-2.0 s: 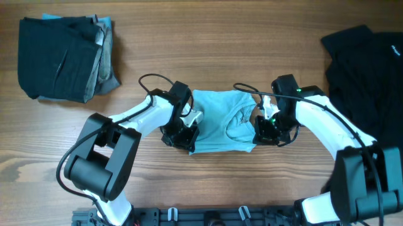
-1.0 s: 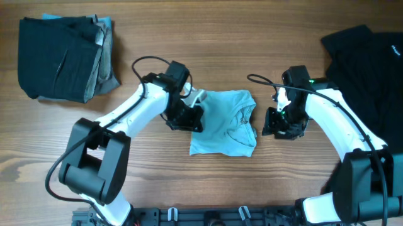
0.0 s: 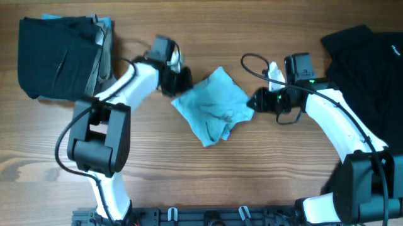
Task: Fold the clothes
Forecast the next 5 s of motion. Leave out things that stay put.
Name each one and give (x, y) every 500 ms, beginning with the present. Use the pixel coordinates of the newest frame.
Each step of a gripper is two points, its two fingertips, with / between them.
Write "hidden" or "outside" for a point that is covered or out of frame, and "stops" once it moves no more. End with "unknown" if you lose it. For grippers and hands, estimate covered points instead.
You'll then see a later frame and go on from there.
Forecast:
light blue shirt: (213, 107) (213, 107) (216, 107) (221, 107) (218, 105) (176, 63) (105, 38) (63, 32) (56, 12) (75, 27) (73, 30)
robot's left gripper: (193, 86)/(193, 86) (180, 70)/(201, 66) (178, 115)/(203, 104) (204, 123)/(224, 109) (213, 123)/(214, 122) (170, 68)/(171, 68) (71, 13)/(71, 13) (55, 40)/(55, 40) outside (60, 40)/(68, 31) (28, 43)/(46, 27)
robot's right gripper: (247, 104)/(254, 105) (239, 95)/(240, 95) (239, 103)/(239, 103) (238, 105)/(239, 106) (239, 108)/(239, 108) (250, 92)/(251, 92) (249, 93)/(249, 93) (246, 94)/(246, 94) (246, 96)/(246, 96) (246, 99)/(246, 100) (246, 100)/(246, 100)

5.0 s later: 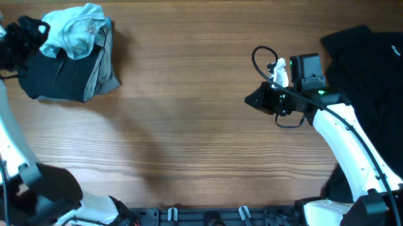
light blue shirt: (73, 30) (75, 29) (78, 31) (80, 42) (81, 48) (80, 49) stops
robot's left gripper: (28, 43)/(46, 27) (65, 56)/(84, 42) (85, 56)/(86, 56) (57, 65)/(82, 48) (65, 46)/(65, 46) (61, 63)/(79, 53) (50, 58)/(91, 56) (54, 78)/(94, 75) stops
robot's right gripper: (246, 100)/(246, 100) (246, 100)/(246, 100) (246, 101)/(246, 101) (246, 100)/(247, 100) (246, 100)/(246, 100) (247, 100)/(247, 100) (269, 75)/(294, 68) (272, 100)/(306, 90) (270, 88)/(304, 79) (269, 110)/(304, 94) (261, 128)/(290, 115)

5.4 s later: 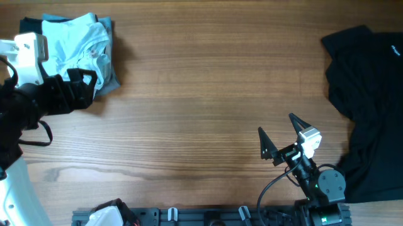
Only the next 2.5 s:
robot's left gripper: (54, 79)/(94, 75) (54, 78)/(95, 75) (57, 46)/(108, 56) (87, 84)/(130, 92) (102, 112)/(138, 117) (111, 118)/(144, 122)

